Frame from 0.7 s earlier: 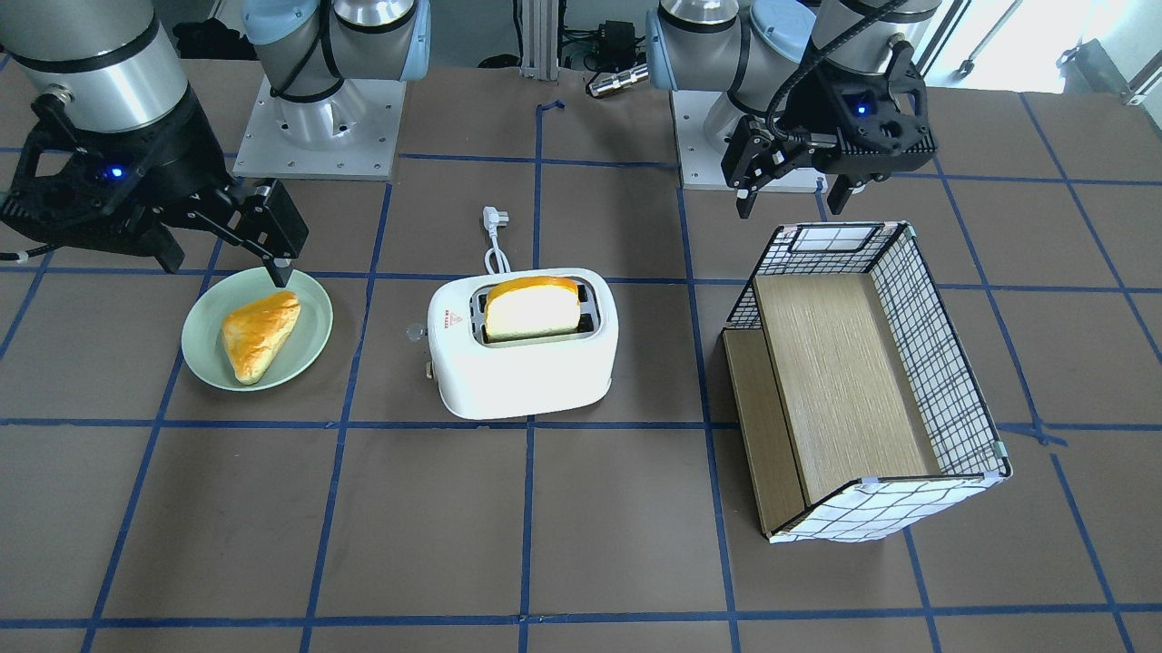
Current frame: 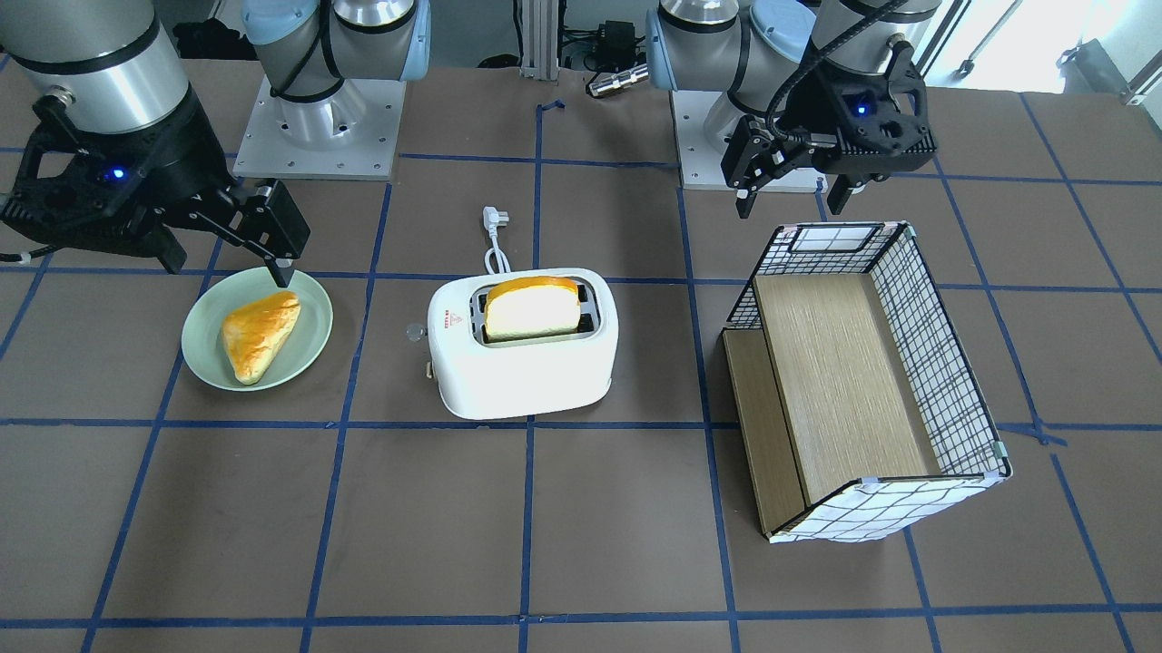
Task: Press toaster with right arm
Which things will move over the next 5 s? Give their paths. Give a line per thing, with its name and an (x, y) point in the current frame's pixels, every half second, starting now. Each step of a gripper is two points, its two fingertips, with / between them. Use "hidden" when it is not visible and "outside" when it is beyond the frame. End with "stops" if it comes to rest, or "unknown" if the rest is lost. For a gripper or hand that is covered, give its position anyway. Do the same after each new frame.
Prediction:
robot's right gripper: (287, 282)/(188, 269) (315, 279)/(268, 276) (328, 269)/(328, 269) (353, 280)/(353, 280) (394, 294)/(394, 294) (406, 321)/(406, 321) (412, 331)/(412, 331) (413, 338)/(413, 338) (413, 346)/(413, 346) stops

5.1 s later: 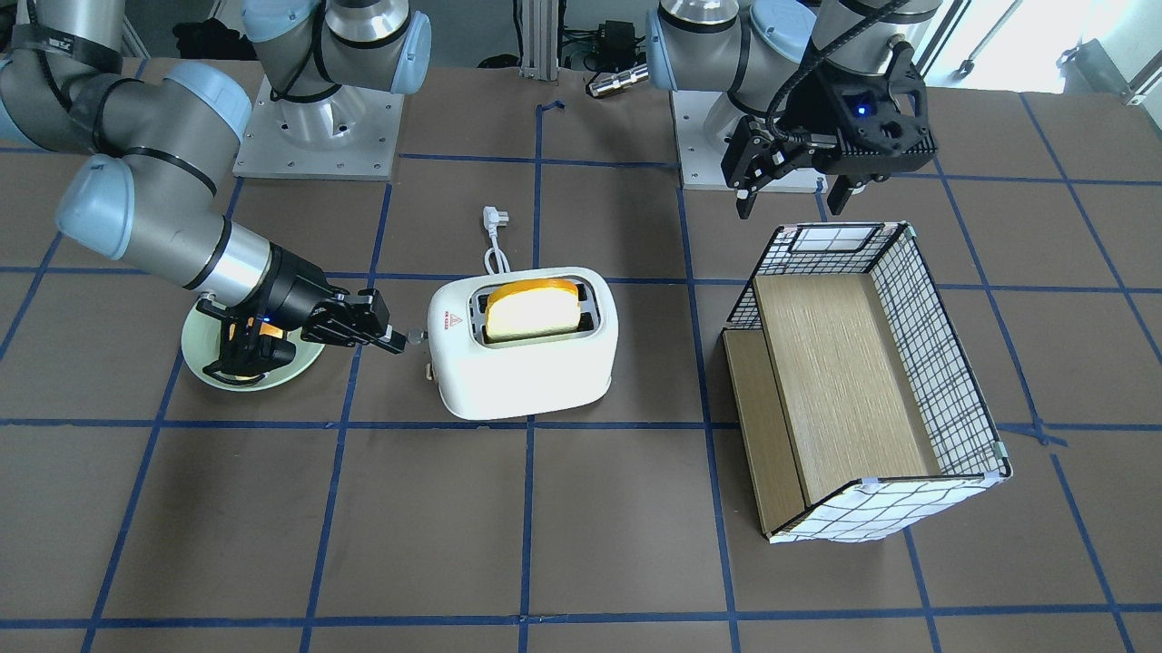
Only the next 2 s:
robot's right gripper: (402, 347)/(402, 347) (378, 326)/(378, 326) (332, 270)/(332, 270) (302, 252)/(302, 252) (289, 289)/(230, 280)

